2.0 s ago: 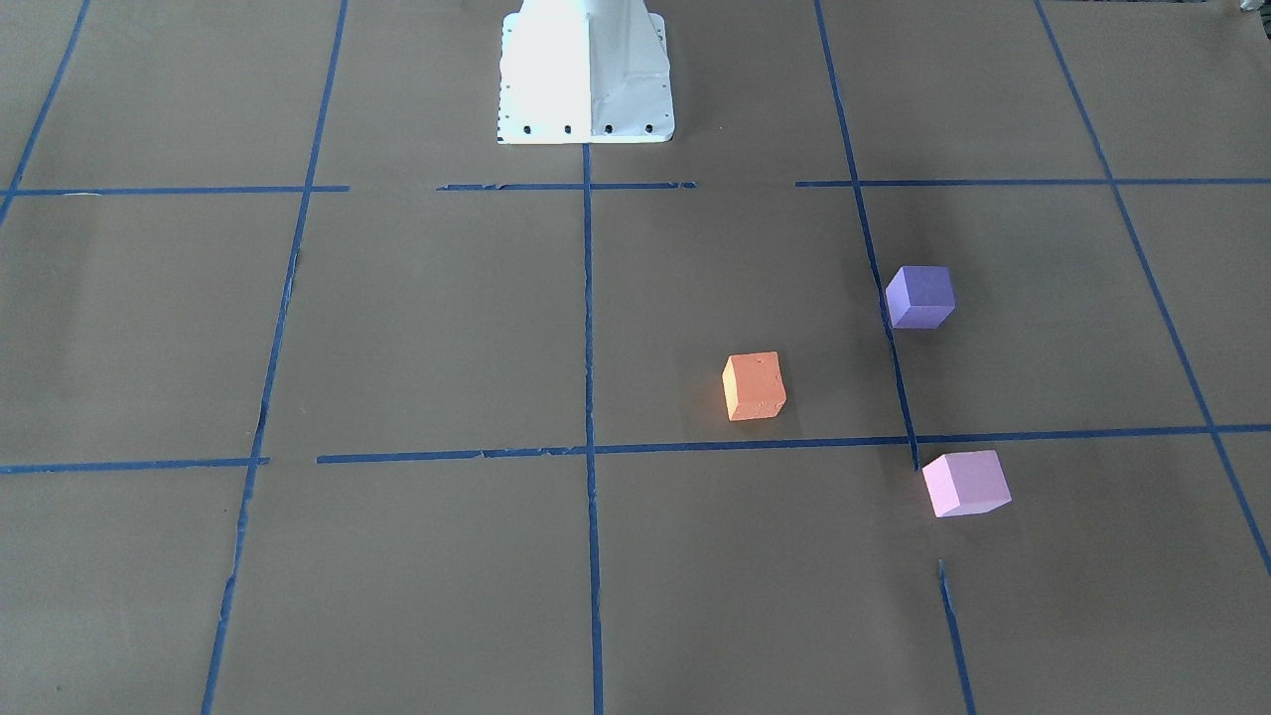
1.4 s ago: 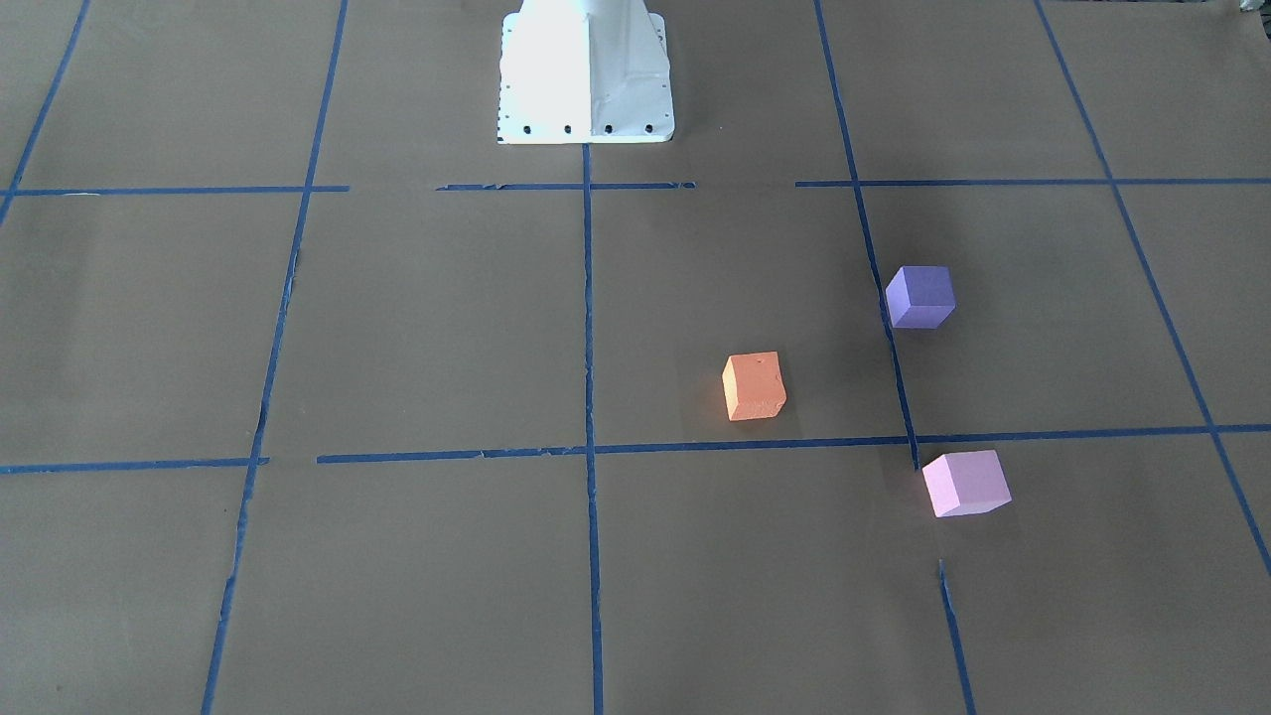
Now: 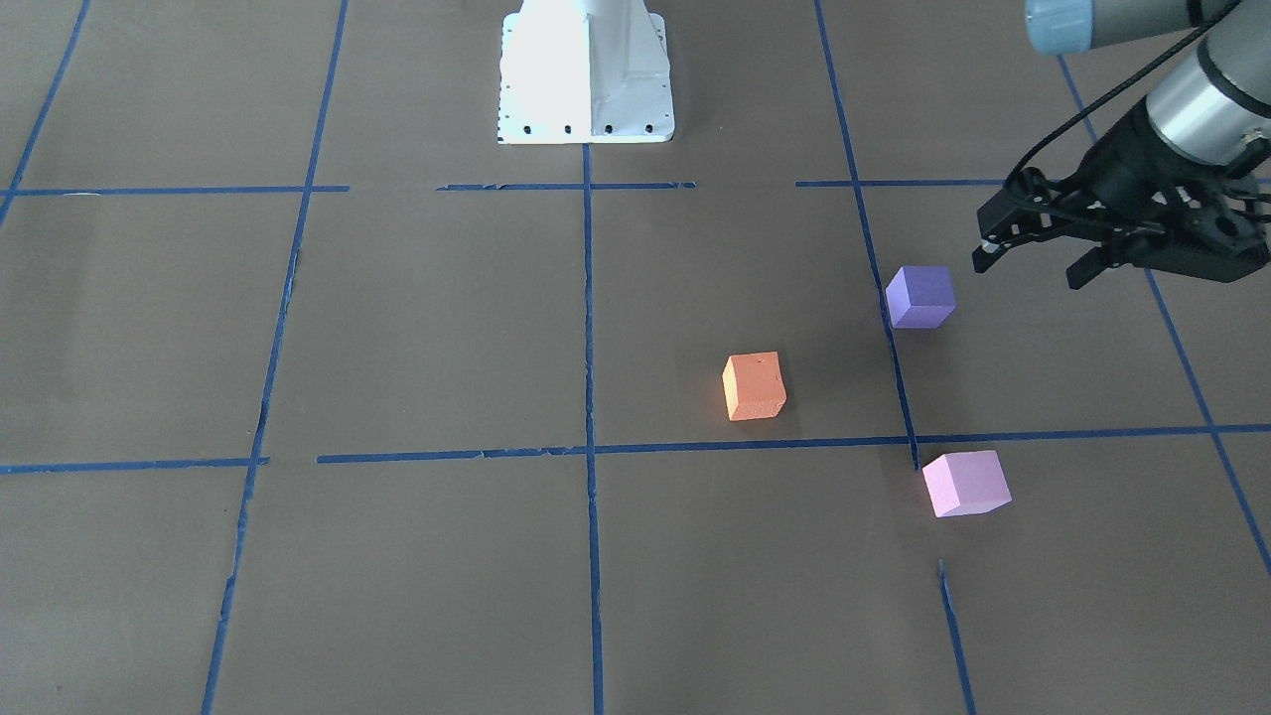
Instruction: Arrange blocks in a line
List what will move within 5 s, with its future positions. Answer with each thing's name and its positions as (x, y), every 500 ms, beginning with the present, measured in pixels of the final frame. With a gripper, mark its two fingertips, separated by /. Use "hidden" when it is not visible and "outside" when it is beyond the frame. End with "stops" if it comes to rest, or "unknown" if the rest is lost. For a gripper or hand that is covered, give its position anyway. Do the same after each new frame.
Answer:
orange block: (755, 385) (755, 385) (755, 385) (755, 385) (755, 385) (755, 385) (769, 381) (816, 365) (863, 350) (894, 347) (915, 353)
robot's left gripper: (1068, 281)/(980, 264) (933, 295)/(846, 285) (840, 313)/(760, 307) (804, 358)/(730, 357) (793, 374)/(722, 375) (788, 384)/(718, 386) (778, 386)/(721, 388) (784, 376)/(745, 378) (845, 327)/(800, 329) (941, 339)/(898, 335) (949, 345)/(910, 346)

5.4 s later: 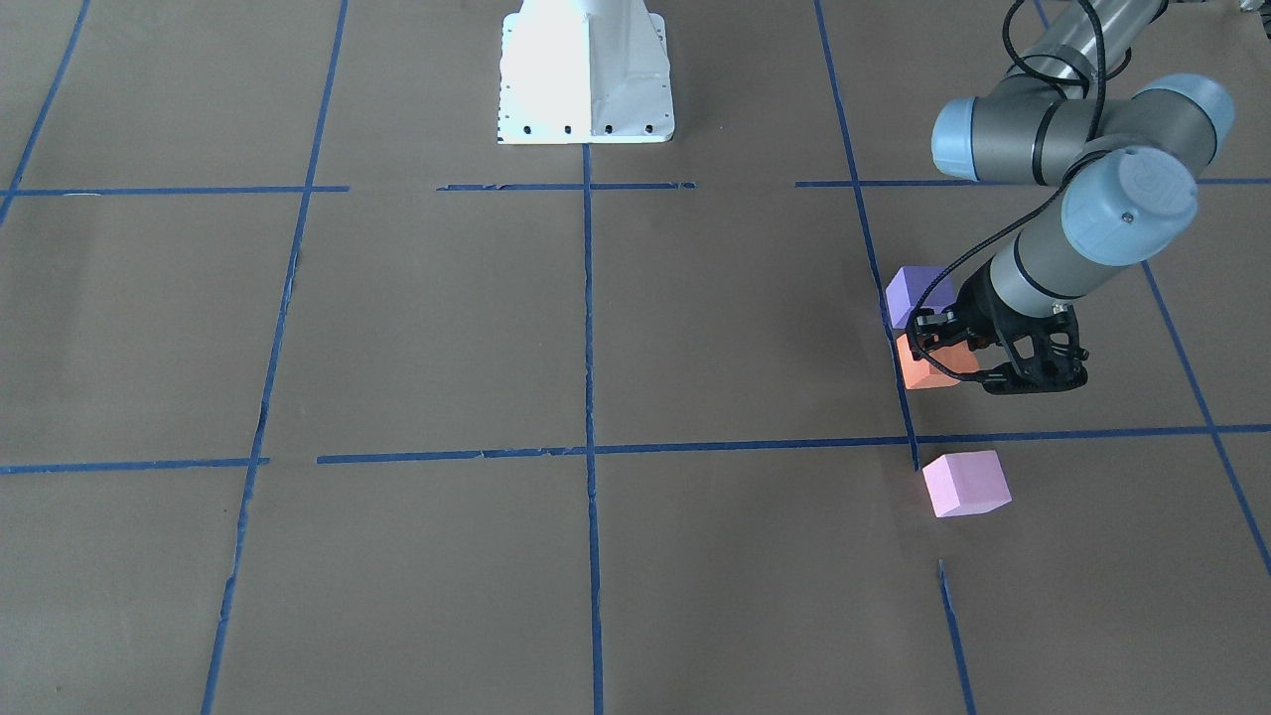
orange block: (933, 357) (941, 365) (948, 372) (953, 375) (951, 374) (943, 372) (938, 371) stops
robot's left gripper: (957, 362)/(920, 363) (962, 368)/(925, 369) (970, 372)/(933, 373) (971, 374)/(935, 376) (972, 372)/(936, 374) (959, 370)/(923, 371) (958, 370)/(915, 371) (973, 369)/(908, 369) (995, 343)/(920, 340) (1122, 338)/(1032, 323) outside/(1246, 324)

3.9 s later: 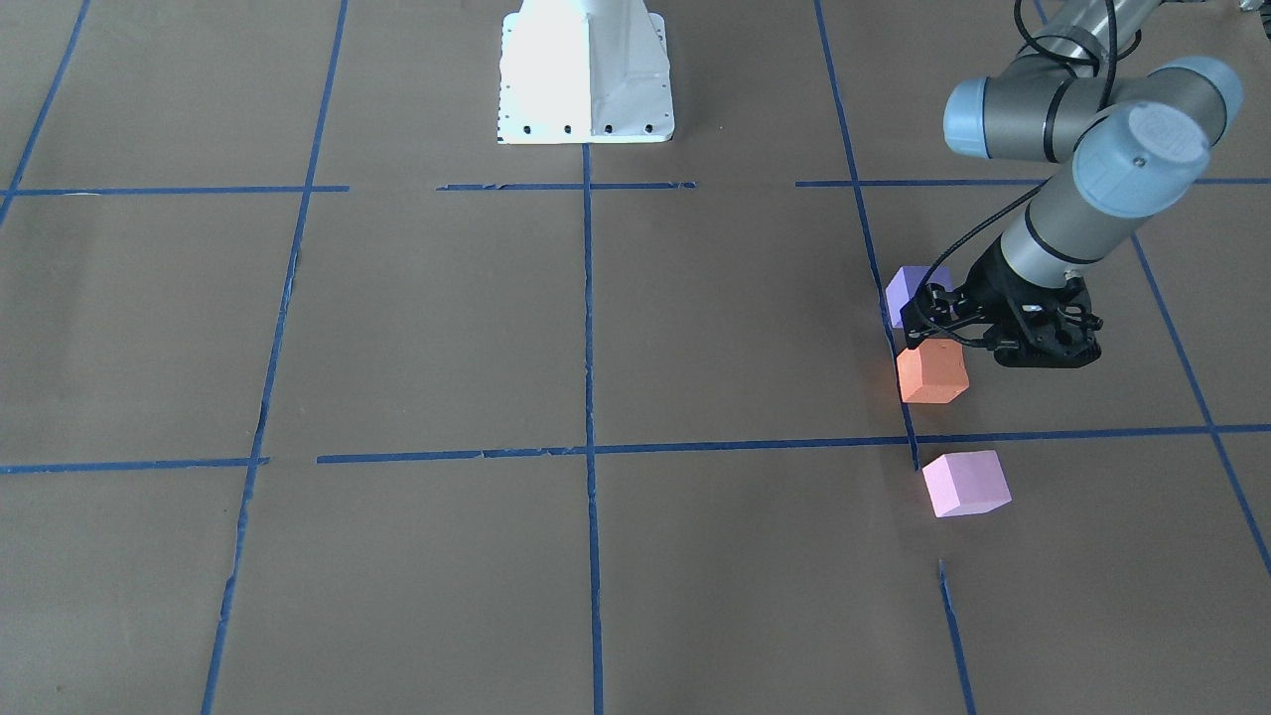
robot's left gripper: (983, 348)/(911, 346) (1101, 337)/(1012, 323) outside/(1217, 327) outside outside outside outside outside outside stops

